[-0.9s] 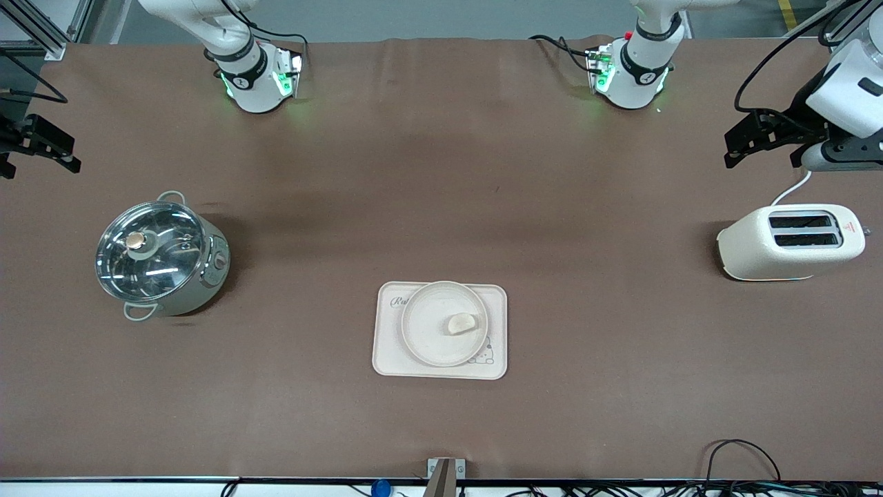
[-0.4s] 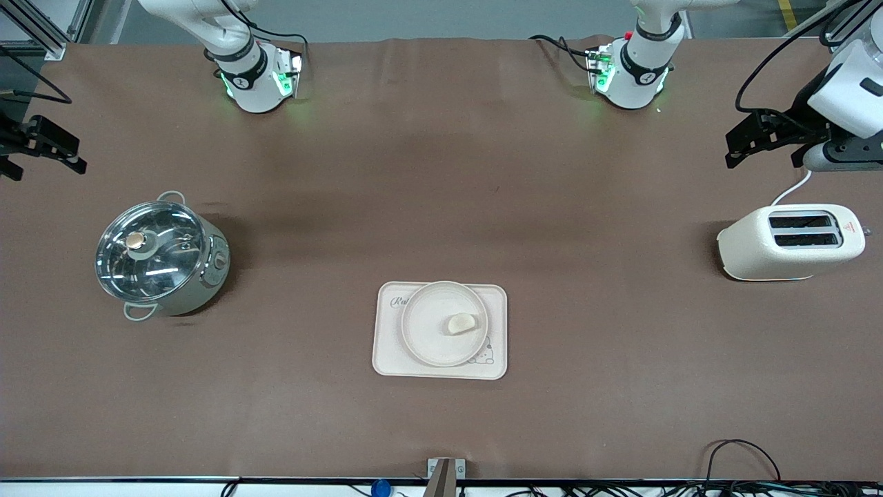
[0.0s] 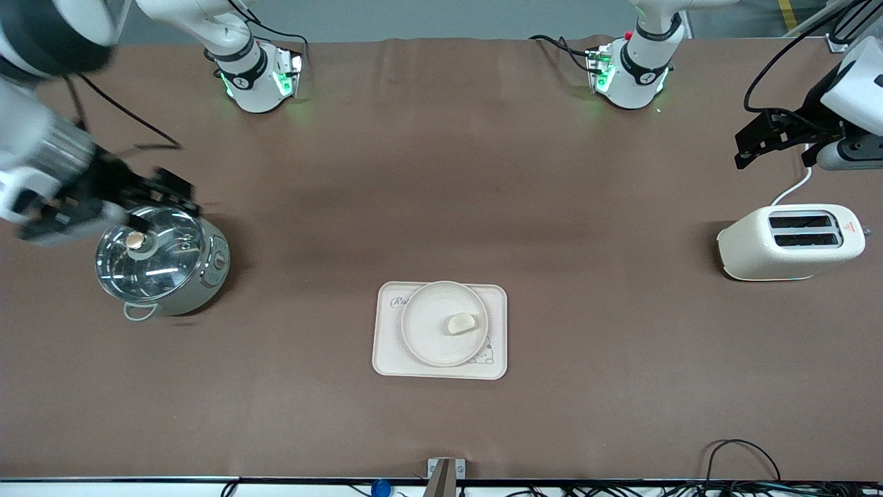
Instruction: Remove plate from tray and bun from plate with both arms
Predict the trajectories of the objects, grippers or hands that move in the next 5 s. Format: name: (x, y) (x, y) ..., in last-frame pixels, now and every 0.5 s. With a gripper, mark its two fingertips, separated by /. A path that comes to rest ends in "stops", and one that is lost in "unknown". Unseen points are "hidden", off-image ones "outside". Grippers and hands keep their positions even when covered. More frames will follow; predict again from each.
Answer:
round cream plate: (444, 323) (444, 323) (444, 323) (444, 323) (441, 321) (433, 304) (432, 266) (432, 229) stops
small pale bun: (461, 324) (461, 324) (461, 324) (461, 324) (454, 328) (435, 324) (440, 280) (444, 237) stops
robot's left gripper: (740, 164)/(801, 162) (740, 165)/(801, 163) (746, 167)/(807, 164) (745, 168)/(806, 165) (743, 173)/(804, 170) (740, 181)/(799, 178) (731, 194)/(789, 192) (690, 233)/(741, 233) (625, 253)/(669, 248) (530, 253)/(570, 242) (450, 242)/(484, 229)
robot's right gripper: (143, 225)/(190, 210) (292, 293)/(327, 285) (373, 308)/(406, 306) (389, 317)/(418, 317) (403, 325)/(407, 325) (395, 299)/(396, 299) (400, 236)/(401, 235) (387, 236)/(400, 232) (349, 259)/(382, 251) (195, 240)/(230, 233) (57, 178)/(109, 172)

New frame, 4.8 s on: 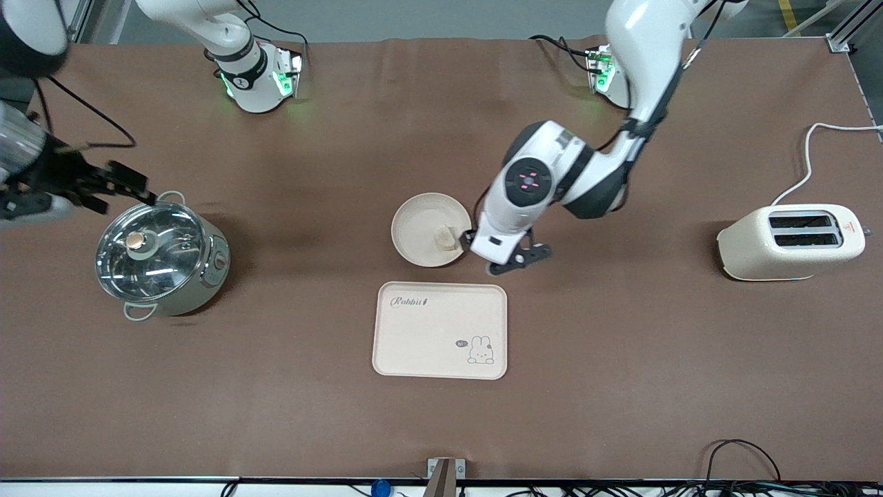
small pale bun: (444, 237) hidden hidden hidden hidden hidden hidden hidden hidden (626, 297) (626, 297)
robot's left gripper: (474, 245)/(510, 233) (439, 238)/(470, 221) (434, 234)/(460, 217) (431, 244)/(453, 228) (437, 241)/(443, 236) (452, 257)/(459, 252) (560, 292)/(566, 285) (612, 299)/(620, 290) (615, 302)/(633, 284) (624, 316)/(654, 290) (680, 290)/(725, 271)
robot's right gripper: (108, 208)/(153, 201) (20, 157)/(80, 153) (24, 160)/(85, 156) (23, 164)/(83, 160) (26, 165)/(86, 162) stops

